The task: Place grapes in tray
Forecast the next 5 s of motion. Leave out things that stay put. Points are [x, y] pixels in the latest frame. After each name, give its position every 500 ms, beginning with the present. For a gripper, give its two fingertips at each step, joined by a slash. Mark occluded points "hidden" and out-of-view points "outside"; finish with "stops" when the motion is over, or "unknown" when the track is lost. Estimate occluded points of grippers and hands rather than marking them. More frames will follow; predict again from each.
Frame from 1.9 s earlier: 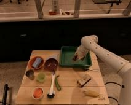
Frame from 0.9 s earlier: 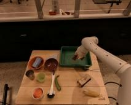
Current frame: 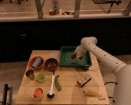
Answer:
bunch of dark grapes: [76, 57] [76, 56] [75, 58] [74, 59] stops
robot's right gripper: [76, 58]/[74, 56] [77, 61]/[73, 52] [78, 61]/[72, 51] stops

